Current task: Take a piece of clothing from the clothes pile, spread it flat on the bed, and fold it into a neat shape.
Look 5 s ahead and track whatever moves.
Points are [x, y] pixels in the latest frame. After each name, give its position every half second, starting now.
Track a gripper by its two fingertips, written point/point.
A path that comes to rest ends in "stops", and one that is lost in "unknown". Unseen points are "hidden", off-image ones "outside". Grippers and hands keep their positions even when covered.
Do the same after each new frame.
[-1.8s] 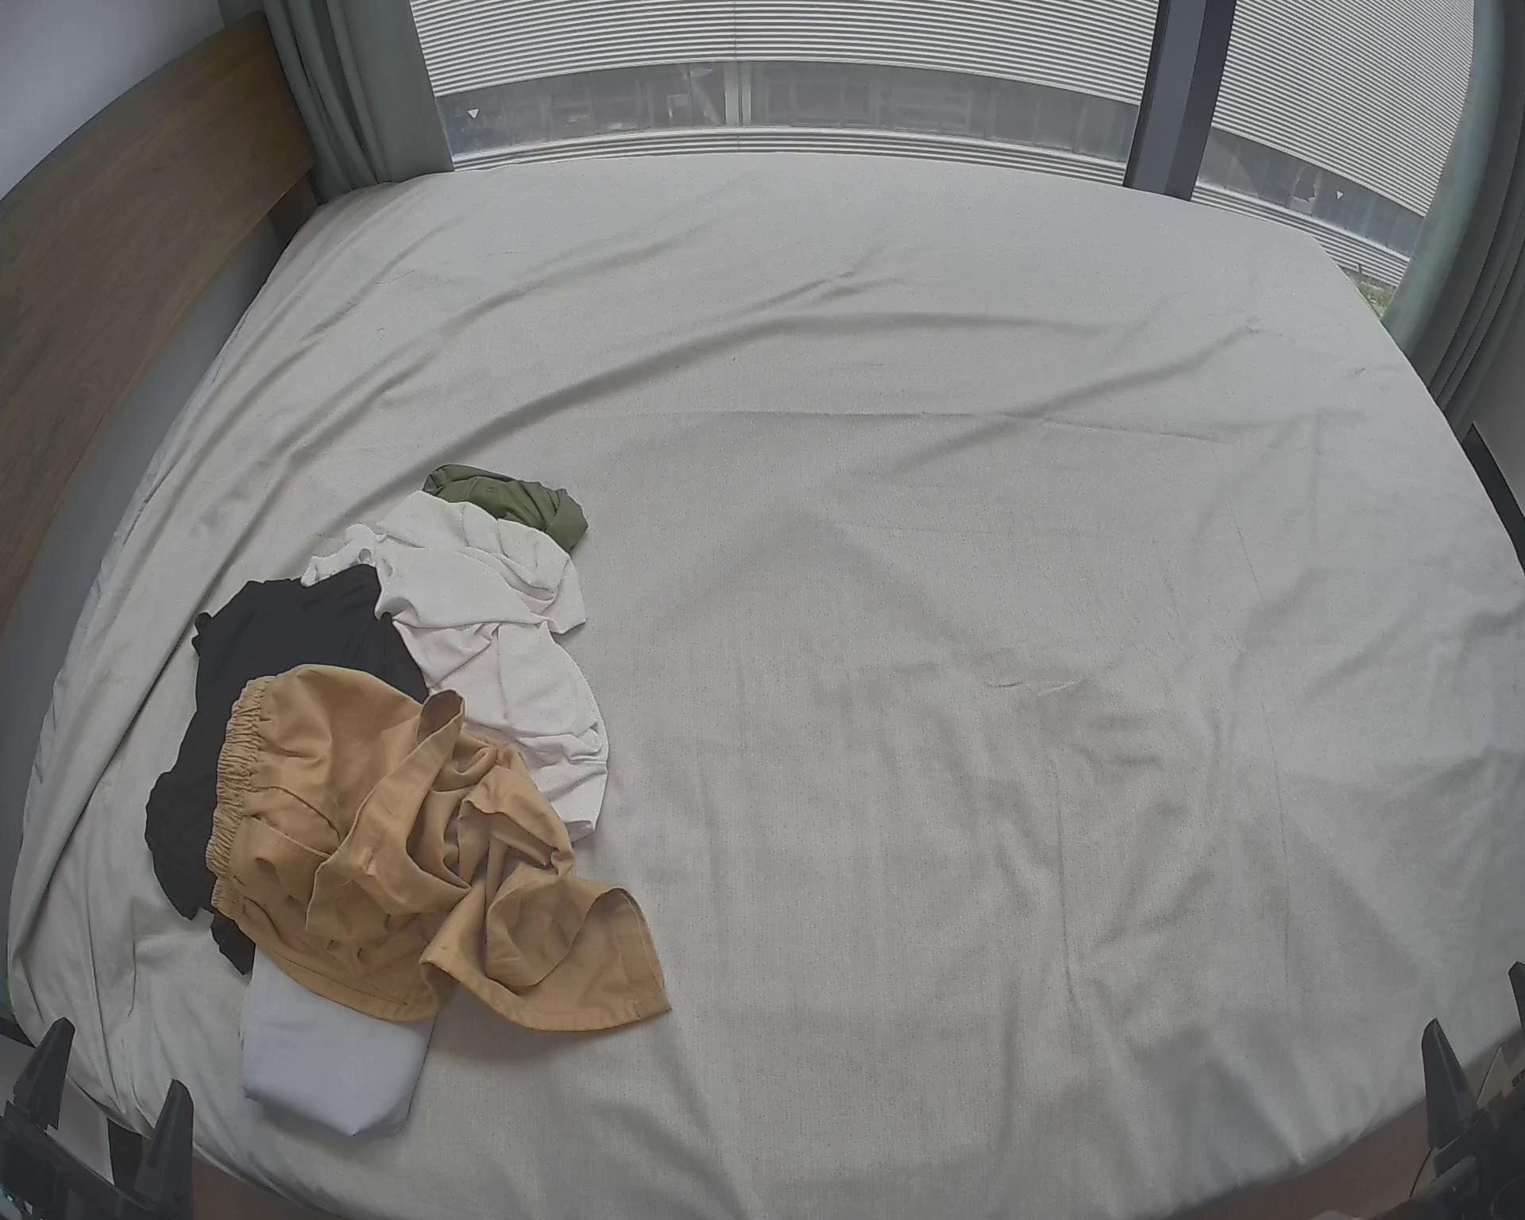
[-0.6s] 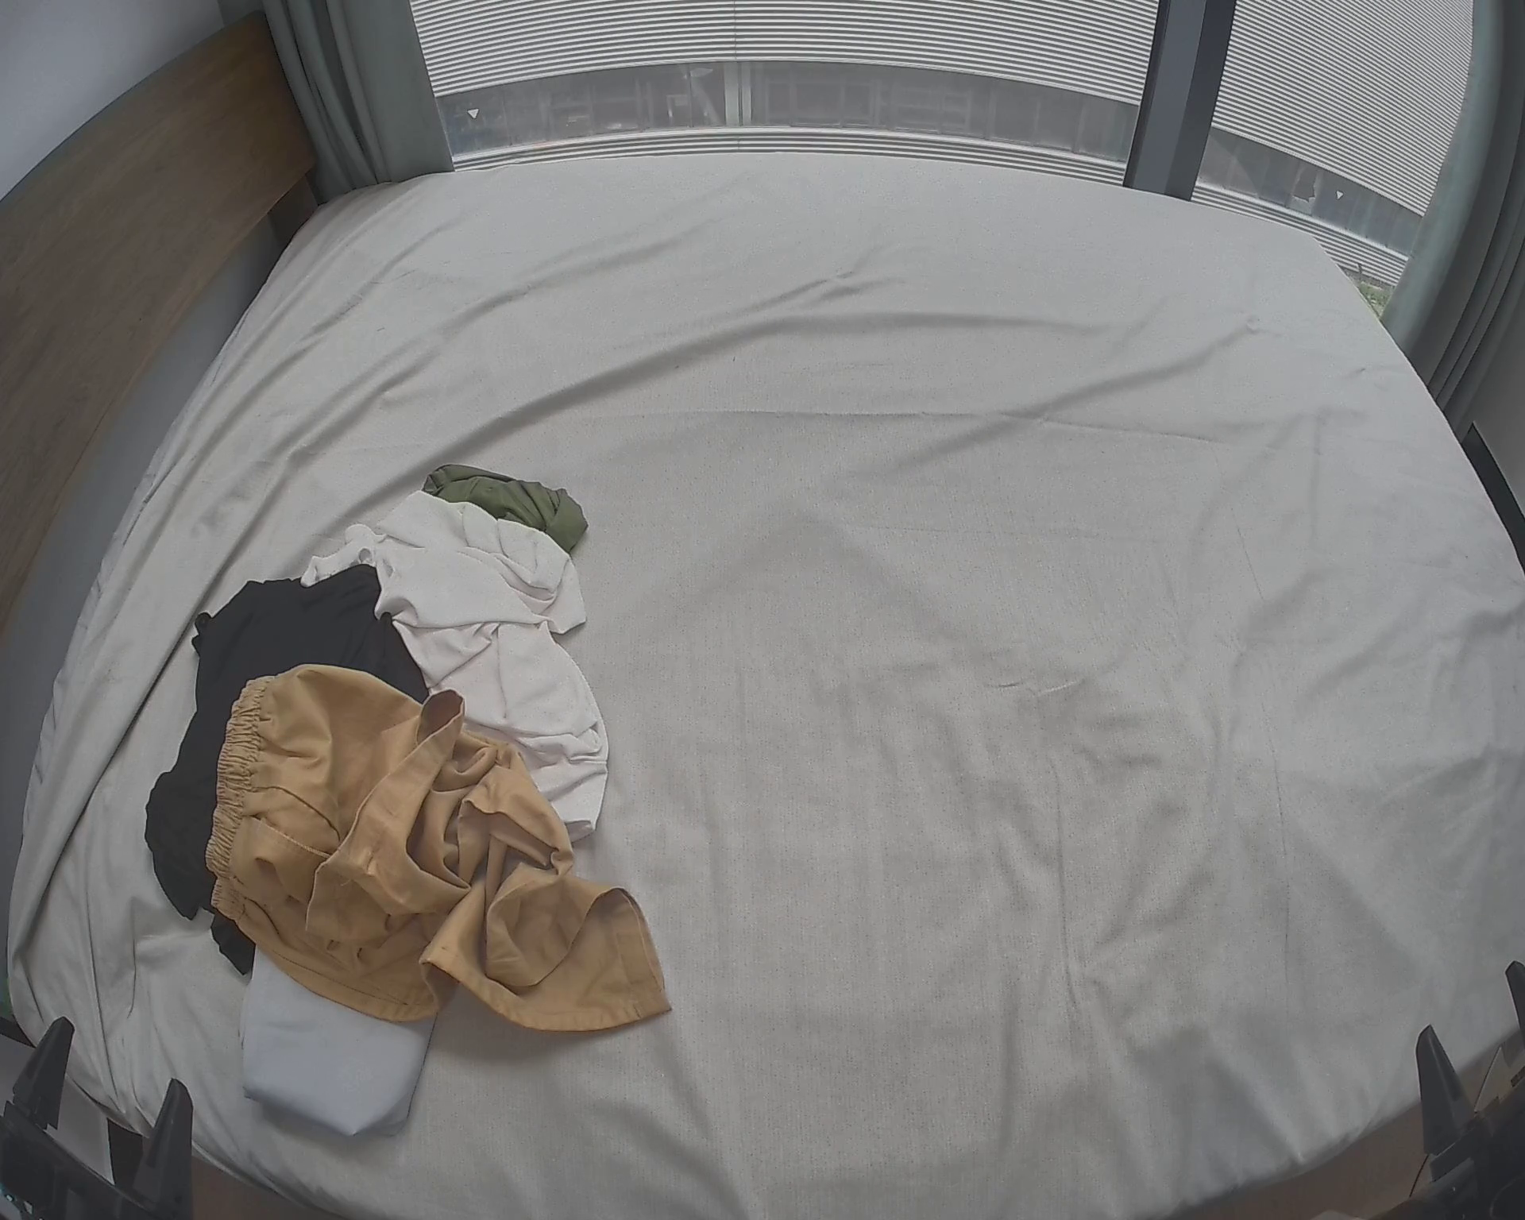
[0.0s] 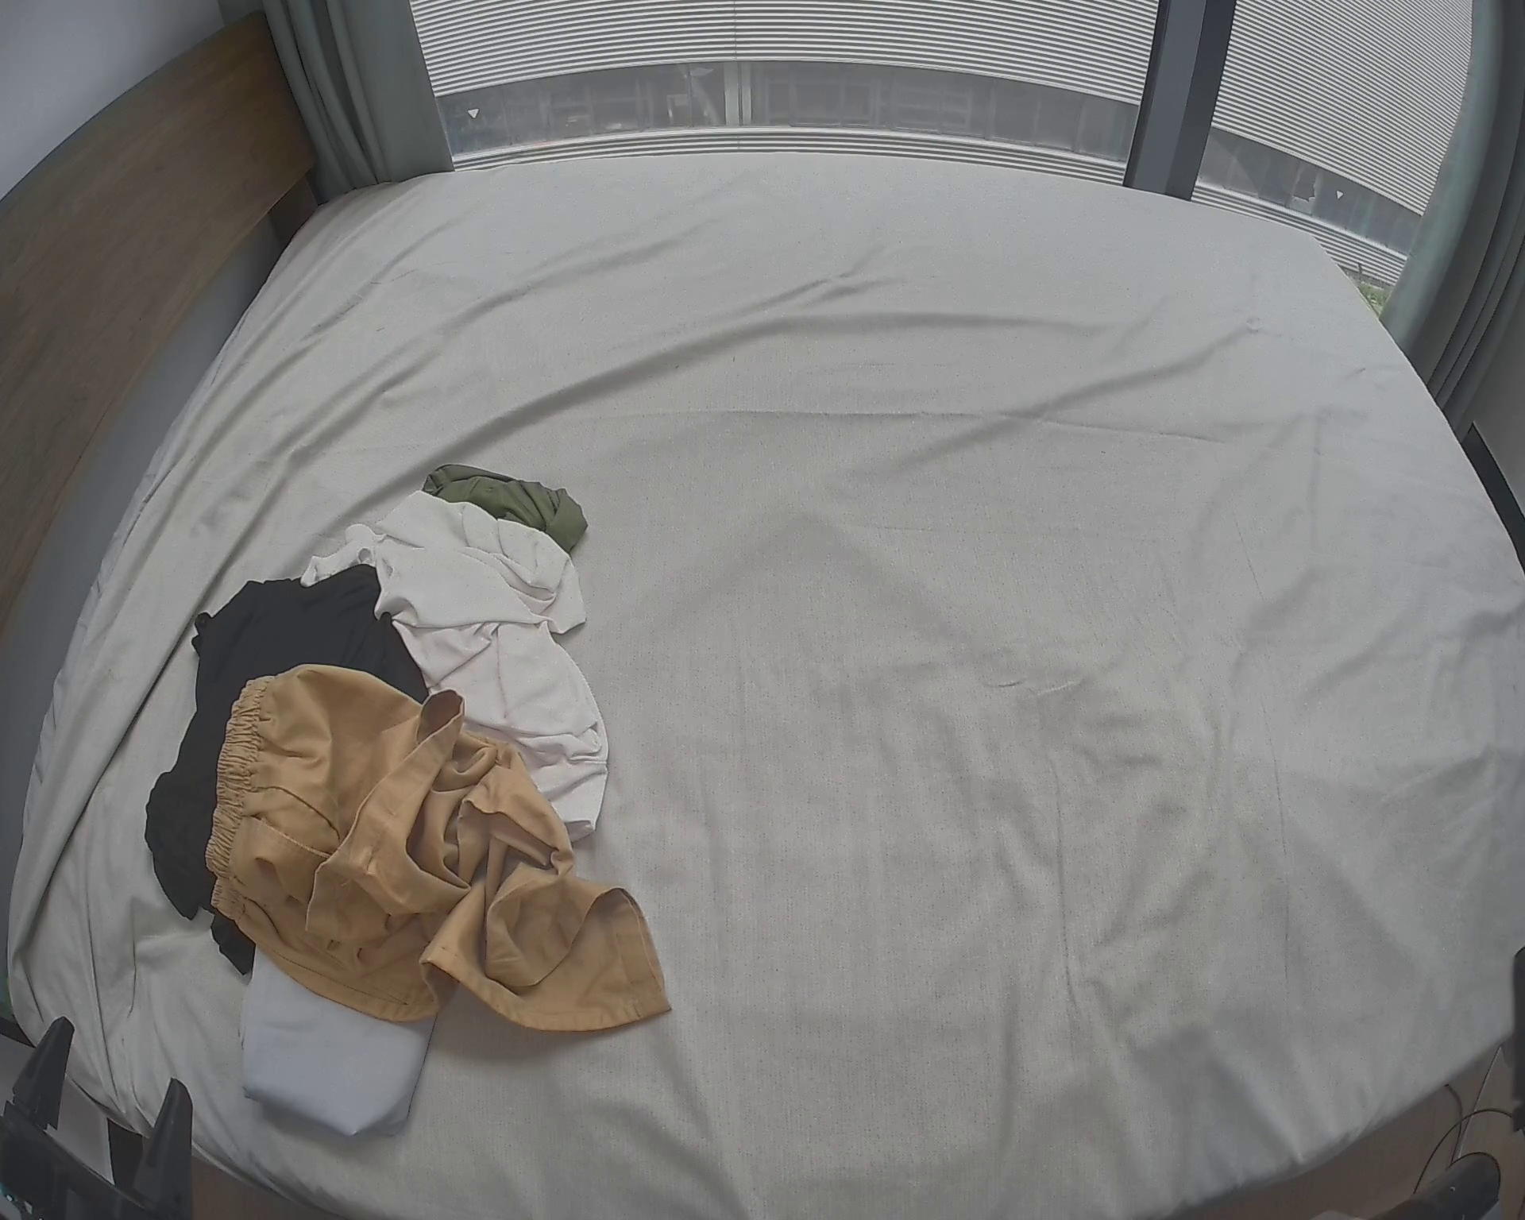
robot's right gripper: outside outside [1447, 695]/[1456, 674] [1239, 688]/[1275, 682] [975, 736]/[1059, 719] [781, 817]/[889, 790] [695, 890]/[804, 858] [645, 933]/[752, 899] [598, 1001]/[702, 961] [565, 1022]/[668, 982] [561, 1001]/[643, 974]

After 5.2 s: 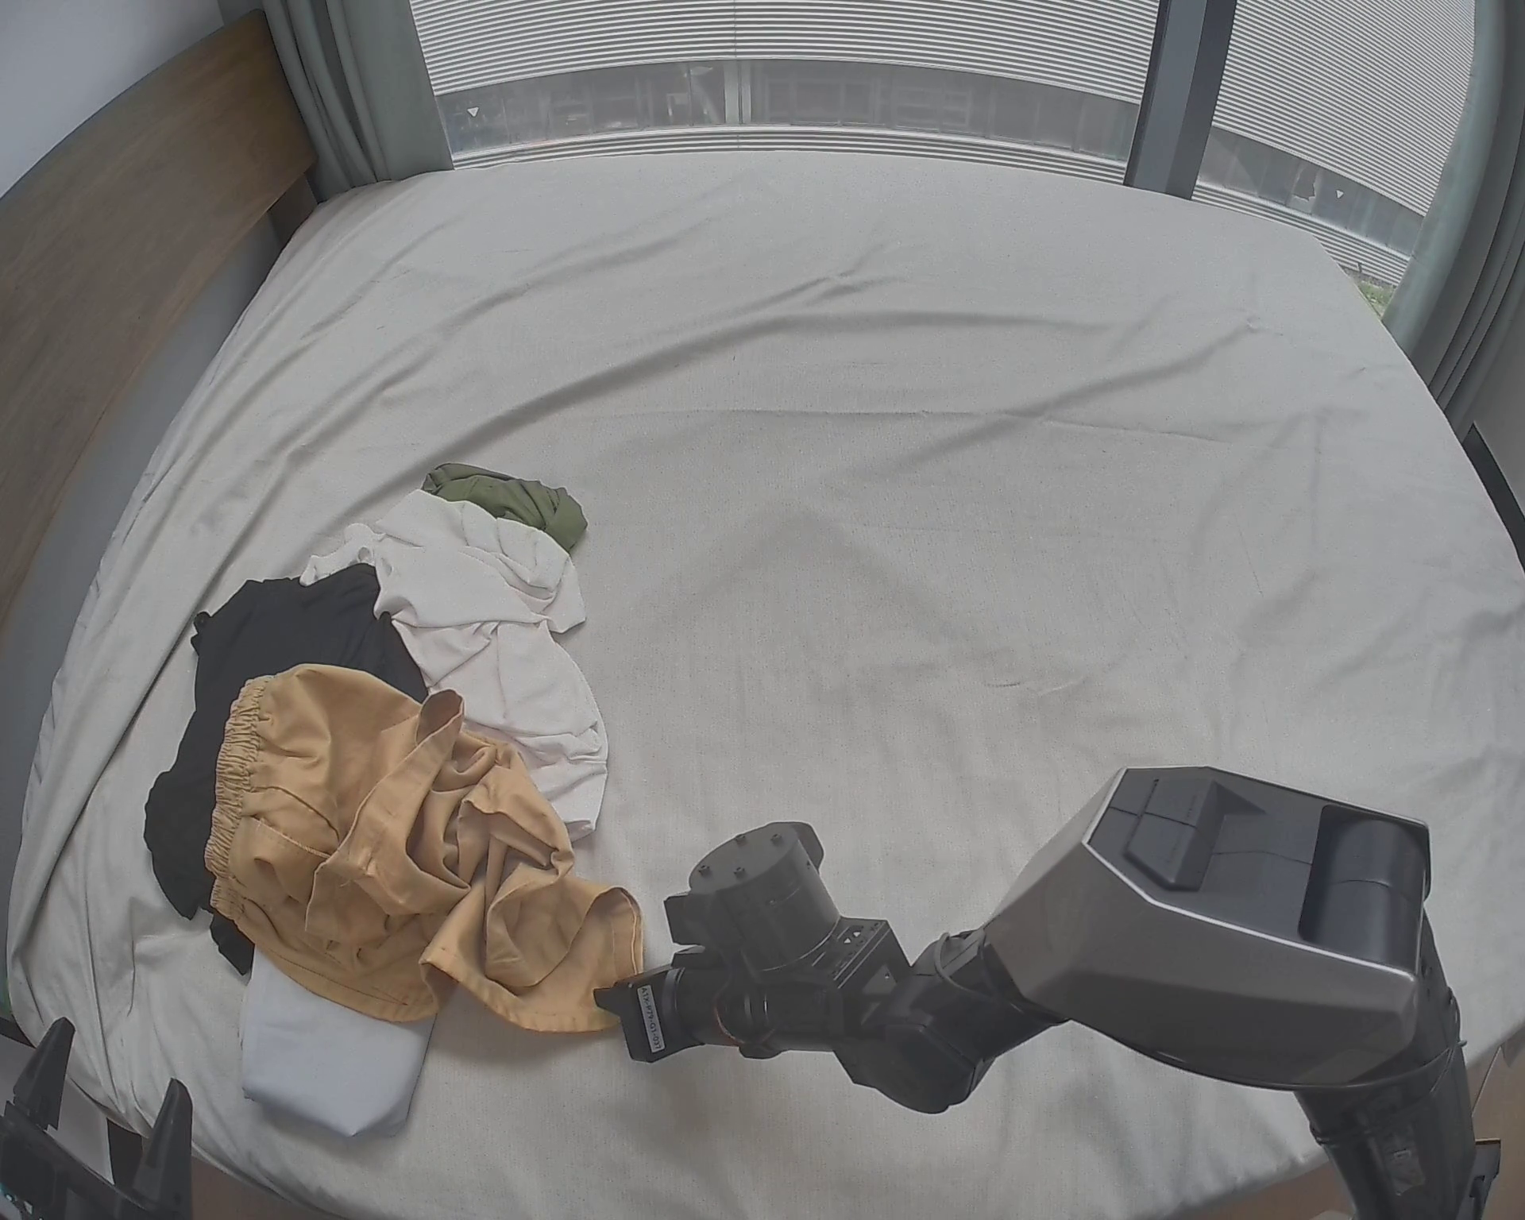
tan shorts: [415, 860] [423, 863] [438, 866] [483, 874] [528, 881] [577, 898] [632, 917] [682, 934] [723, 948] [774, 968] [820, 984]
robot's right gripper: [600, 983]/[612, 979] [644, 992]/[650, 990] [709, 978]/[716, 976] [790, 948]/[797, 946] [866, 934]/[872, 932] [927, 941]/[933, 939] [991, 958]/[997, 957] [1037, 993]/[1042, 991] [1083, 991]/[1089, 989] [1127, 1023]/[1133, 1021] [1175, 1028]/[1180, 1028]

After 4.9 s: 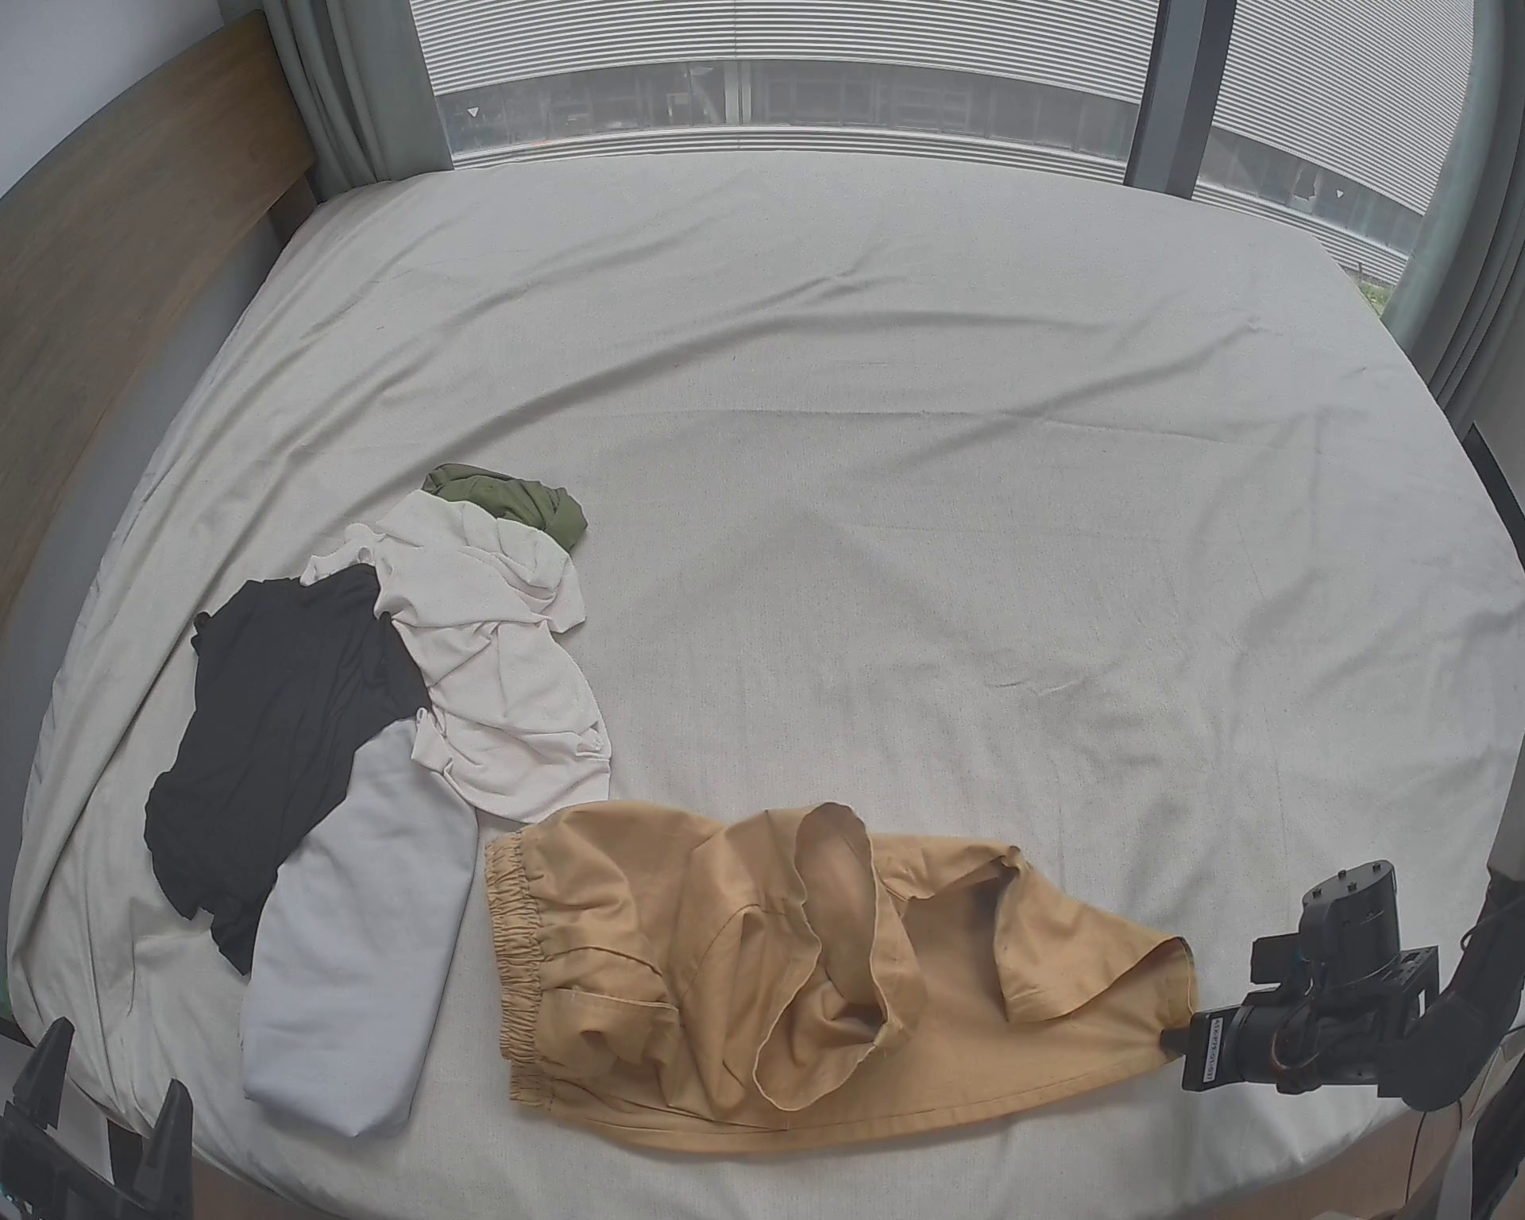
tan shorts: [815, 982] [841, 991] stops
robot's right gripper: [1170, 1029]/[1176, 1028] [1196, 1032]/[1201, 1032] [1193, 1033]/[1213, 1031] [1169, 977]/[1258, 957] [1083, 965]/[1171, 909] [900, 949]/[1006, 876] [790, 992]/[905, 922] [755, 978]/[869, 922] [782, 957]/[890, 915] [817, 935]/[853, 921] [830, 919]/[835, 918]

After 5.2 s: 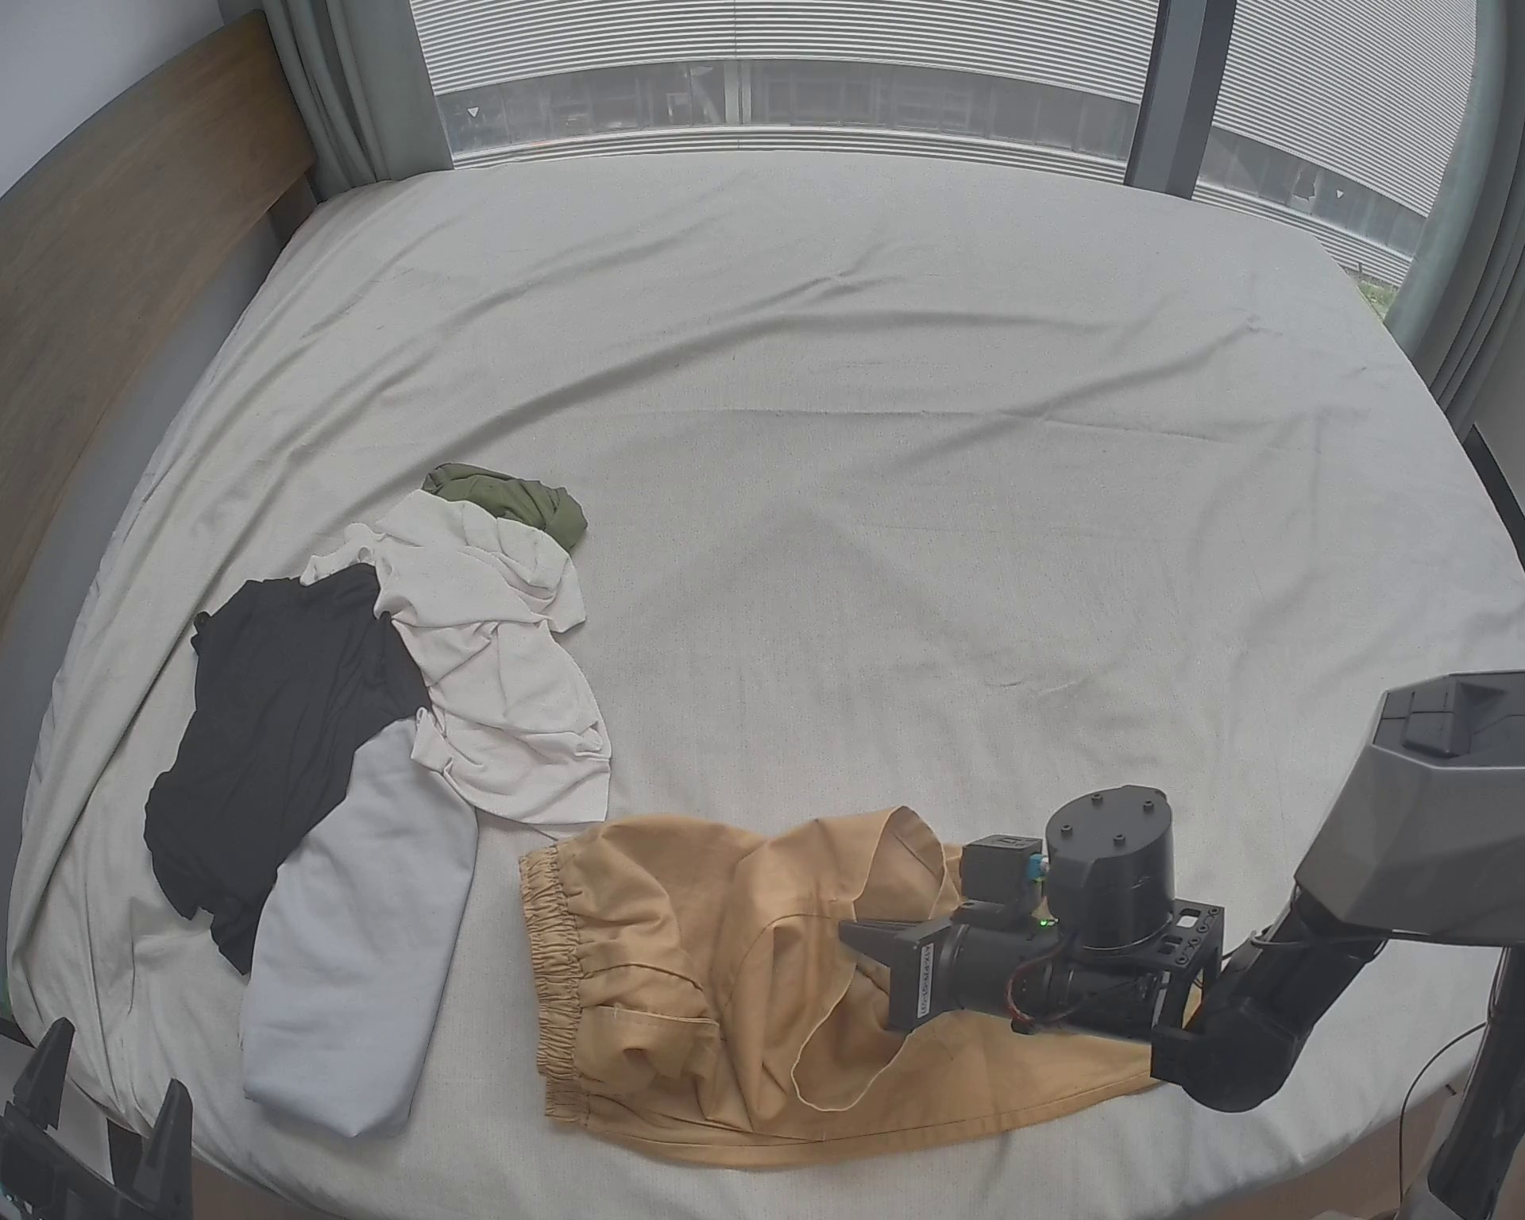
robot's right gripper: [845, 919]/[850, 917] [888, 914]/[892, 912] [901, 916]/[909, 912] [827, 918]/[896, 880] [815, 902]/[885, 868] [751, 903]/[827, 869] [705, 902]/[786, 868] [746, 881]/[752, 879] [786, 868]/[790, 866] [906, 812]/[909, 810] [999, 775]/[1002, 773]

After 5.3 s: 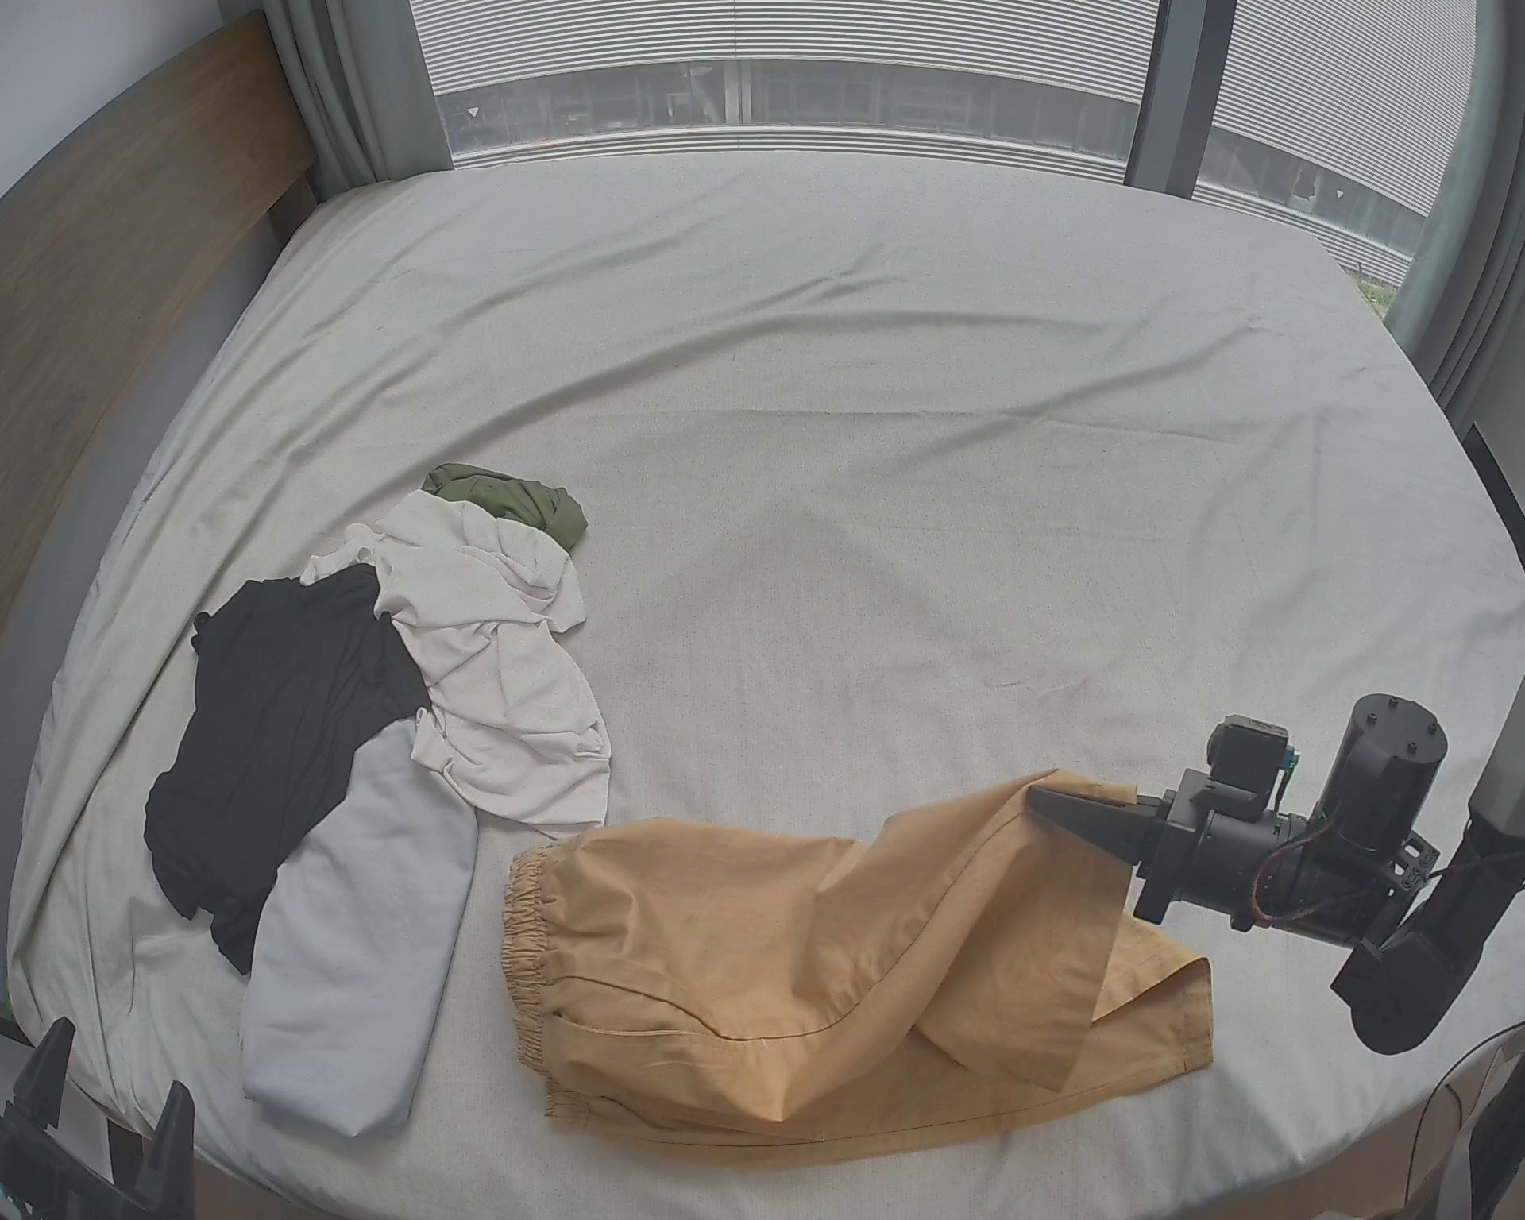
robot's left gripper: [70, 1020]/[177, 1084] [70, 1020]/[178, 1084] [74, 1021]/[183, 1089] outside [37, 599]/[78, 616] [293, 540]/[386, 530] [374, 705]/[460, 710] [410, 834]/[499, 841] [456, 919]/[546, 926] [489, 956]/[579, 962] [520, 969]/[609, 976]
robot's right gripper: [1039, 785]/[1042, 783] [1111, 768]/[1112, 766] [1135, 754]/[1137, 753] [1141, 752]/[1143, 750] [1141, 750]/[1142, 748] [1148, 745]/[1149, 744] stops

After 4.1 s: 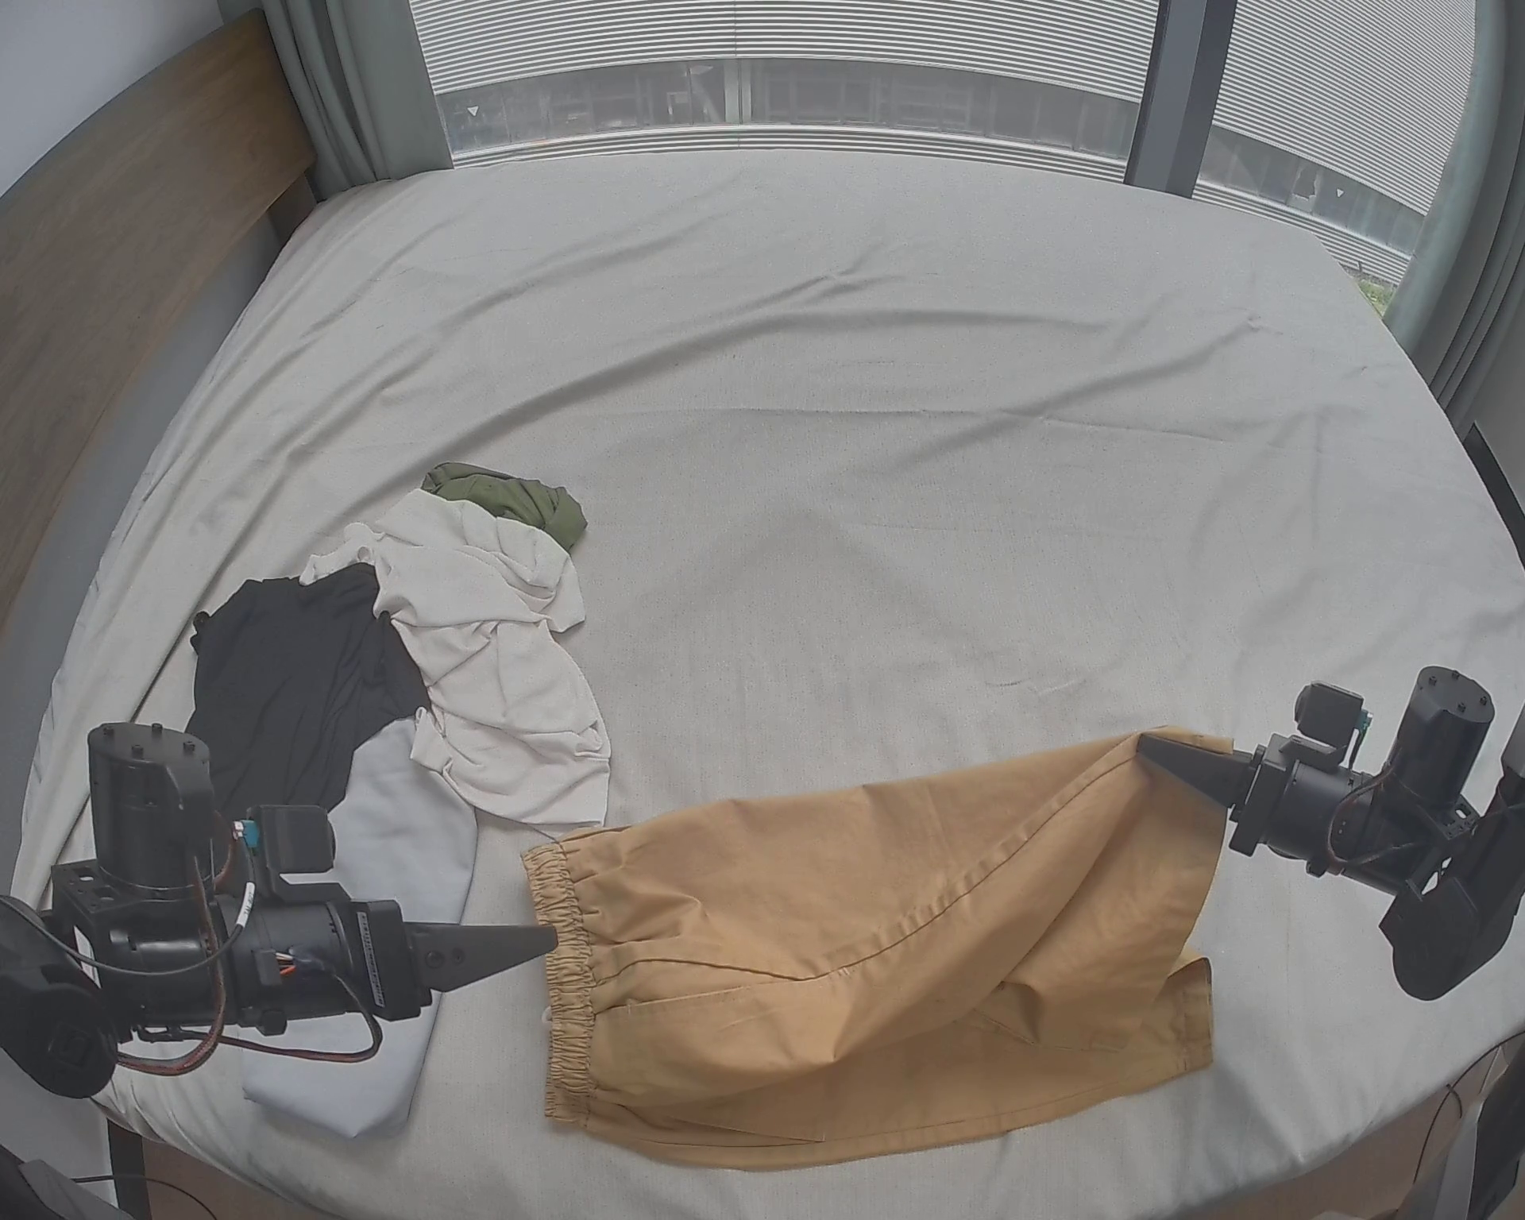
tan shorts: [874, 956] [874, 956] [874, 956] [876, 954] [877, 953] [877, 953] [878, 953] [880, 953] [881, 953] [889, 937] [898, 917]
robot's left gripper: [462, 931]/[552, 937] [497, 957]/[587, 962] [526, 978]/[615, 983] [567, 1003]/[657, 1009] [580, 997]/[670, 1008] [616, 1006]/[702, 1014] [658, 1001]/[741, 1001] [670, 1014]/[746, 1014] [698, 1004]/[703, 1004] [702, 882]/[707, 882] [668, 771]/[673, 770]
robot's right gripper: [1145, 734]/[1147, 733] [1143, 735]/[1145, 734] [1144, 735]/[1146, 734] [1145, 734]/[1146, 733] [1145, 734]/[1146, 733] [1145, 734]/[1146, 733] [1145, 734]/[1146, 733] [1145, 733]/[1147, 732] [1148, 737]/[1150, 736] [1164, 703]/[1166, 702] [1183, 652]/[1185, 652]

